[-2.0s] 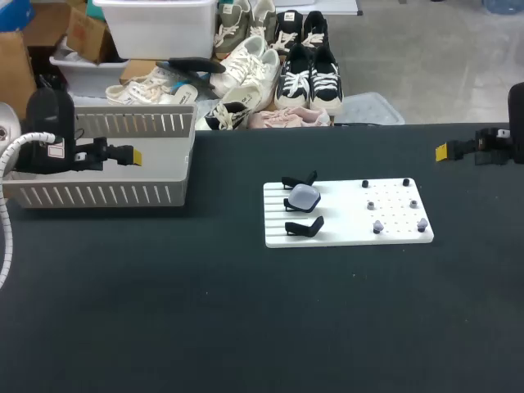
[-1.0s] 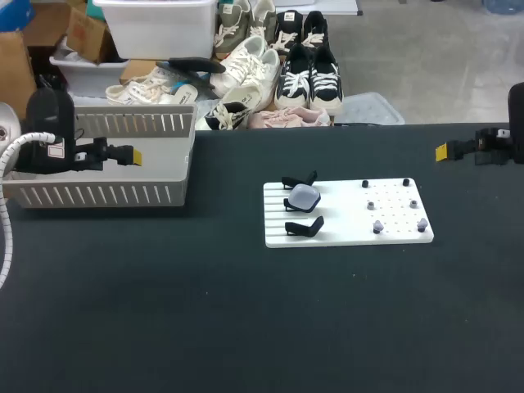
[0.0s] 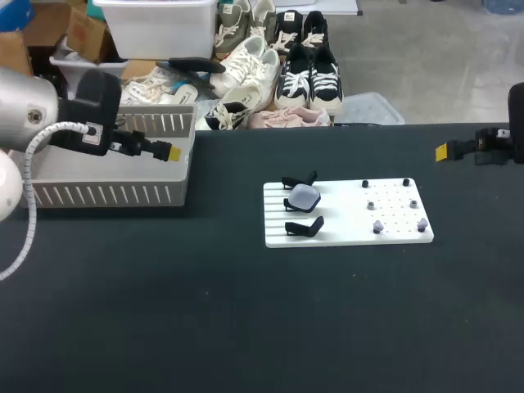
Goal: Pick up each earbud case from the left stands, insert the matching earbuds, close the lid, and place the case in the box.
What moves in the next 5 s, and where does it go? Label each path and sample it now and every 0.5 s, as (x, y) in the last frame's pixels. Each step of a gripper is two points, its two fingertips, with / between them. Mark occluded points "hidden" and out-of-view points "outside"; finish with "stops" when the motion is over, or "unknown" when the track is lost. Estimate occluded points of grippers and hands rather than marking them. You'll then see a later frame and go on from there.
robot's left gripper: (144, 146)/(175, 155) (197, 141)/(214, 167) (233, 153)/(236, 185) (255, 171)/(253, 202) (265, 175)/(263, 204) (274, 182)/(273, 202) (280, 184)/(279, 204) (288, 188)/(287, 205) (295, 191)/(294, 206) (297, 190)/(298, 204) (299, 192)/(299, 205)

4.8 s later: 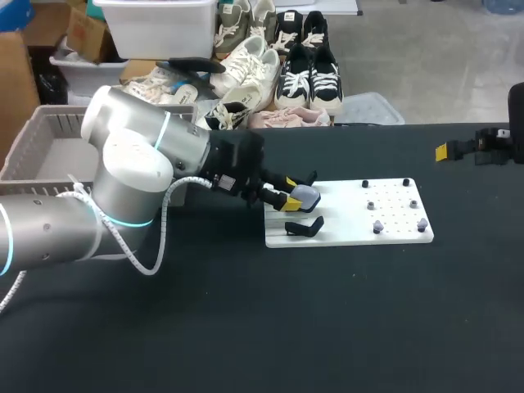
lavender earbud case: (304, 196) (304, 196) (297, 183) (295, 175) (299, 185) (298, 186) (305, 187) (313, 188) (319, 187) stops
robot's left gripper: (298, 192)/(298, 205) (299, 195)/(300, 203) (294, 185)/(295, 194) (293, 172)/(292, 183) (296, 184)/(296, 195) (294, 184)/(295, 195) (295, 184)/(296, 196) (310, 185)/(311, 197) (317, 185)/(317, 197) stops
robot's right gripper: (439, 155)/(475, 158) (439, 155)/(475, 158) (439, 155)/(475, 158) (439, 155)/(475, 158) (439, 155)/(475, 158) (439, 155)/(475, 158) (439, 155)/(475, 158) (422, 176)/(456, 174) (393, 190)/(428, 182) (363, 199)/(398, 189) (343, 203)/(379, 193)

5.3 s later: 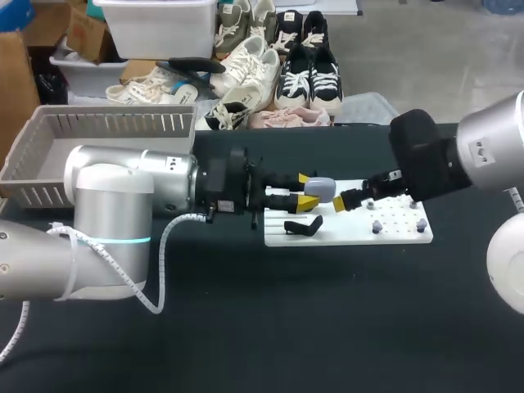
robot's right gripper: (337, 205)/(373, 195) (327, 202)/(362, 193) (326, 201)/(362, 193) (325, 199)/(361, 191) (325, 198)/(361, 190) (324, 195)/(361, 187) (324, 178)/(361, 170) (357, 168)/(397, 160) (401, 199)/(448, 189) (413, 220)/(455, 208) (411, 227)/(447, 214)

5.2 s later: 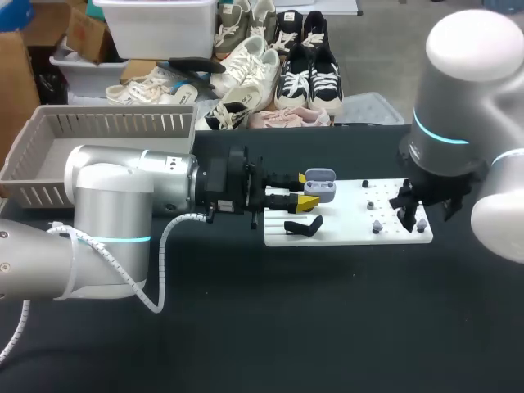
lavender earbud: (422, 223) (422, 223) (422, 223) (422, 223) (422, 223) (422, 223) (422, 223) (422, 218) (421, 214) (418, 215) (416, 210)
robot's right gripper: (412, 226)/(443, 216) (413, 226)/(441, 217) (415, 226)/(436, 219) (417, 228)/(434, 222) (418, 230)/(434, 225) (421, 229)/(429, 226) (421, 229)/(429, 226) (421, 226)/(429, 224) (419, 219)/(427, 217) (415, 220)/(424, 218) (414, 215)/(422, 214)

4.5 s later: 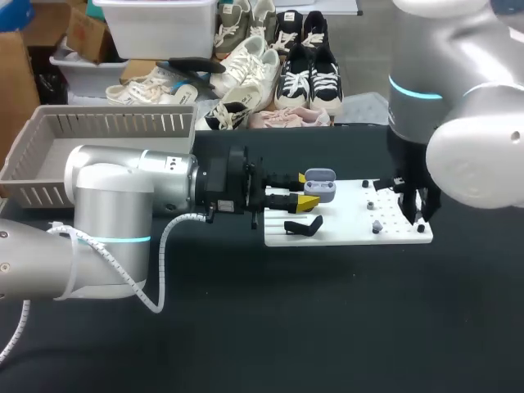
lavender earbud: (418, 215) (416, 210) (419, 212) (418, 210) (414, 206) (405, 192) (377, 174) (354, 172) (335, 172) (326, 175) (325, 177)
robot's right gripper: (415, 220)/(424, 218) (414, 215)/(422, 214) (417, 216)/(425, 219) (412, 213)/(420, 217) (411, 208)/(418, 212) (404, 198)/(411, 203) (377, 175)/(385, 179) (338, 173)/(347, 176) (327, 173)/(336, 175) (325, 177)/(333, 180) (324, 180)/(332, 183)

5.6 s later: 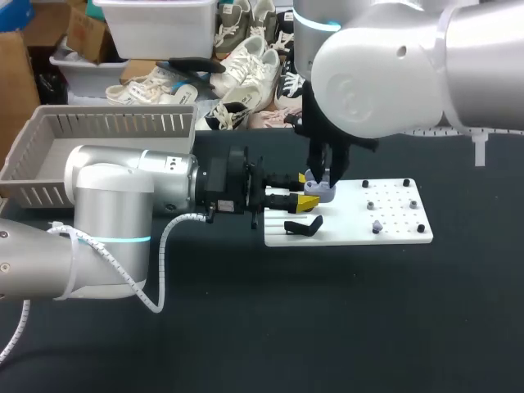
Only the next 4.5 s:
robot's right gripper: (324, 182)/(333, 185) (325, 183)/(334, 186) (320, 182)/(335, 189) (333, 171)/(353, 181) (373, 186)/(399, 195) (382, 207)/(411, 217) (378, 218)/(401, 228) (372, 223)/(394, 233) (370, 222)/(389, 231) (369, 225)/(386, 233)

